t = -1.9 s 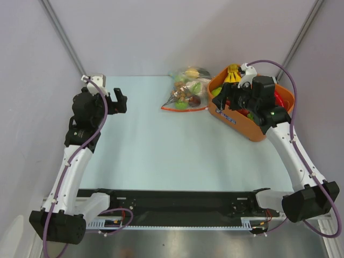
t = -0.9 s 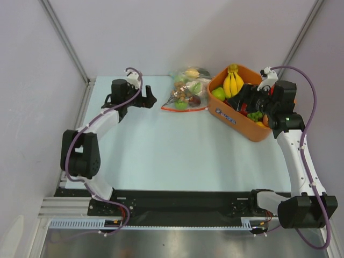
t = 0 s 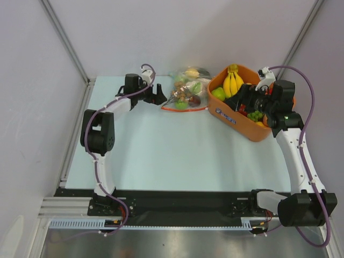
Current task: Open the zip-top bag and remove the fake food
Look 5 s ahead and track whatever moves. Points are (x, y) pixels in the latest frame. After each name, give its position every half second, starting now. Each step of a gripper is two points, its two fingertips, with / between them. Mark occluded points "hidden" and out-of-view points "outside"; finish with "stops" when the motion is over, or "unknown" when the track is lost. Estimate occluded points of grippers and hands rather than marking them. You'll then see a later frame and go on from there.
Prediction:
clear zip-top bag with red zipper: (187, 96) (187, 96) (187, 97) (188, 97) (183, 101) (173, 116) (174, 118) (174, 119) (181, 127) (188, 139) (193, 148)
bunch of tan longans: (180, 93) (180, 93) (182, 94) (184, 94) (180, 97) (174, 109) (177, 111) (177, 112) (178, 119) (184, 130) (186, 140)
dark red apple: (195, 101) (195, 101) (195, 102) (196, 102) (191, 106) hidden hidden hidden (192, 136) (196, 145) (202, 152)
green apple: (182, 105) (182, 105) (182, 106) (184, 107) (182, 107) (179, 118) (182, 120) (182, 121) (181, 126) (185, 138) (188, 148)
white and green cabbage: (196, 88) (196, 88) (196, 89) (197, 90) (185, 101) (164, 122) (169, 125) (169, 126) (177, 136) (184, 148) (191, 158)
robot's left gripper: (155, 96)/(167, 99) (163, 97)/(174, 102) (171, 105)/(174, 107) (173, 106)/(173, 106) (173, 95)/(173, 95) (172, 100)/(172, 100) (173, 103)/(173, 103) (172, 106)/(172, 106) (161, 98)/(168, 107) (179, 106)/(184, 124) (193, 134)/(194, 138)
robot's right gripper: (226, 101)/(239, 100) (226, 101)/(239, 100) (225, 101)/(239, 100) (225, 101)/(238, 101) (217, 107)/(232, 103) (198, 132)/(212, 121) (191, 132)/(202, 119) (193, 125)/(195, 122) (193, 124)/(193, 124) (193, 131)/(193, 131) (199, 136)/(199, 136)

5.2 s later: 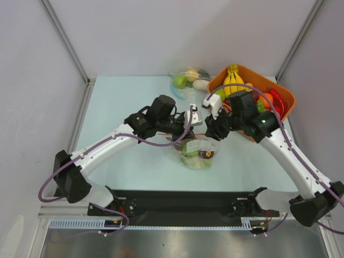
clear zip-top bag with red zipper: (193, 150) (192, 149) (187, 146) (188, 147) (188, 147) (188, 147) (188, 147) (188, 147) (189, 147) (189, 147) (195, 145)
bunch of tan longans: (183, 145) (179, 148) (173, 151) (174, 150) (174, 150) (174, 146) (174, 145) (175, 144) (175, 144) (176, 144) (180, 142)
dark red apple: (206, 153) (203, 149) (202, 146) (203, 148) (203, 148) (203, 147) (203, 148) (203, 149) (203, 149) (203, 149) (208, 146)
white and green cabbage: (195, 162) (195, 160) (195, 160) (196, 161) (196, 161) (195, 161) (195, 161) (195, 161) (195, 161) (196, 161) (202, 159)
robot's left gripper: (195, 137)/(195, 137) (189, 139)/(189, 139) (188, 135)/(188, 135) (189, 137)/(189, 137) (189, 137)/(189, 137) (191, 119)/(195, 129) (210, 123)/(214, 134) (212, 123)/(214, 130) (213, 128)/(213, 129) (211, 126)/(212, 127) (209, 125)/(209, 126)
robot's right gripper: (206, 134)/(209, 129) (220, 126)/(232, 116) (212, 132)/(220, 124) (211, 130)/(218, 123) (205, 134)/(208, 130) (206, 133)/(206, 133) (206, 133)/(206, 133) (206, 134)/(206, 134) (206, 134)/(206, 134) (206, 134)/(206, 134) (211, 131)/(211, 131)

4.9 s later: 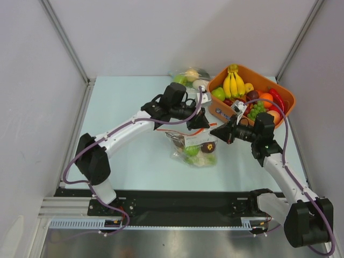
clear zip-top bag with red zipper: (194, 146) (198, 142) (200, 139) (201, 132) (188, 129) (182, 126) (183, 127) (183, 127) (183, 127) (182, 128) (181, 129)
bunch of tan longans: (179, 142) (183, 139) (185, 140) (186, 140) (178, 142) (175, 143) (178, 144) stops
dark red apple: (208, 146) (211, 144) (213, 139) (214, 129) (199, 121) (191, 117) (190, 117) (190, 118) (189, 119) (187, 121) (185, 121)
green apple: (191, 149) (195, 145) (197, 143) (200, 139) (189, 134) (183, 132) (184, 133) (184, 133) stops
white and green cabbage: (201, 160) (205, 157) (207, 153) (212, 142) (197, 138) (189, 134) (188, 135) (187, 135) (186, 134) (183, 134) (180, 134)
robot's left gripper: (209, 125)/(209, 126) (200, 126)/(200, 127) (191, 128)/(191, 129) (176, 132)/(177, 133) (163, 136)/(164, 137) (167, 139)/(168, 140) (175, 139)/(175, 140) (176, 140)/(177, 141) (177, 140)/(178, 141) (179, 141)/(179, 142) (167, 115)/(178, 121)
robot's right gripper: (211, 131)/(211, 131) (214, 128)/(214, 128) (217, 126)/(217, 126) (215, 113)/(215, 113) (198, 105)/(198, 105) (195, 100)/(197, 99) (201, 99)/(208, 98) (188, 109)/(196, 108) (184, 108)/(192, 107) (182, 113)/(188, 111) (183, 114)/(183, 114)

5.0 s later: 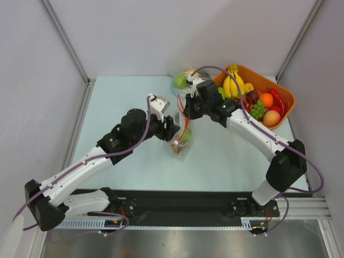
clear zip-top bag with red zipper: (181, 129) (181, 131) (181, 133) (180, 134) (181, 132) (182, 131) (187, 134) (186, 135) (186, 136) (185, 138) (184, 140)
bunch of tan longans: (178, 146) (177, 147) (177, 147) (177, 148) (177, 148) (174, 145) (180, 149) (178, 150) (177, 150) (175, 150) (172, 150)
dark red apple: (185, 121) (184, 121) (184, 121) (183, 121) (181, 120) (180, 121) (187, 126) (187, 127) (187, 128) (187, 130) hidden
white and green cabbage: (180, 134) (178, 134) (177, 134) (176, 134) (174, 132) (166, 129) (173, 135) stops
robot's left gripper: (169, 119)/(179, 127) (165, 108)/(178, 110) (169, 109)/(180, 110) (175, 115)/(182, 115) (172, 115)/(172, 115) (180, 111)/(180, 111) (182, 118)/(182, 118) stops
robot's right gripper: (184, 114)/(184, 114) (184, 115)/(184, 115) (184, 117)/(184, 117) (185, 117)/(185, 117) (190, 116)/(190, 116) (205, 113)/(205, 113) (211, 116)/(219, 115) (194, 109)/(200, 106) (185, 130)/(191, 127) (187, 148)/(193, 145) (183, 155)/(189, 151)

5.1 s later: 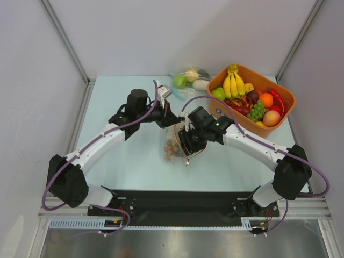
clear zip-top bag with red zipper: (183, 140) (183, 140) (184, 136) (183, 135) (180, 134) stops
bunch of tan longans: (172, 150) (173, 149) (180, 138) (189, 123) (198, 110) (227, 89) (252, 82) (259, 92) (255, 90) stops
green apple: (185, 142) (185, 141) (189, 138) (187, 140) (181, 144) stops
robot's left gripper: (180, 120)/(180, 120) (180, 121)/(180, 121) (181, 123)/(181, 123) (180, 122)/(180, 122) (172, 116)/(172, 116) stops
robot's right gripper: (182, 156)/(188, 153) (186, 155)/(186, 155) (195, 136)/(195, 136) (202, 127)/(202, 127) (215, 119)/(215, 119) (240, 95)/(240, 95) (259, 92)/(259, 92) (267, 103)/(267, 103) (254, 101)/(255, 101) (253, 96)/(268, 100) (245, 79)/(261, 80)

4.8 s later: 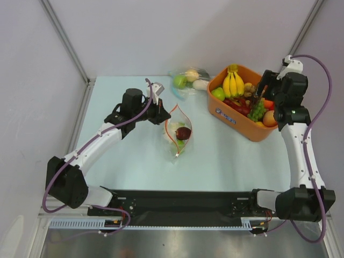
dark red apple: (183, 133) (183, 133) (183, 133) (185, 136) (186, 136) (185, 137) (185, 137) (185, 135) (183, 134) (189, 125) (216, 107)
green apple: (179, 145) (179, 145) (179, 145) (175, 150) (175, 150) (176, 150) (176, 149) (176, 150) (174, 150) stops
robot's right gripper: (258, 85)/(274, 88) (195, 93)/(203, 90) (171, 123)/(177, 121) (177, 133)/(184, 130) (179, 136)/(191, 132) (180, 137)/(192, 134) (181, 139)/(191, 136) (182, 139)/(192, 136) (179, 135)/(189, 132) (181, 128)/(191, 126) (208, 106)/(218, 105)

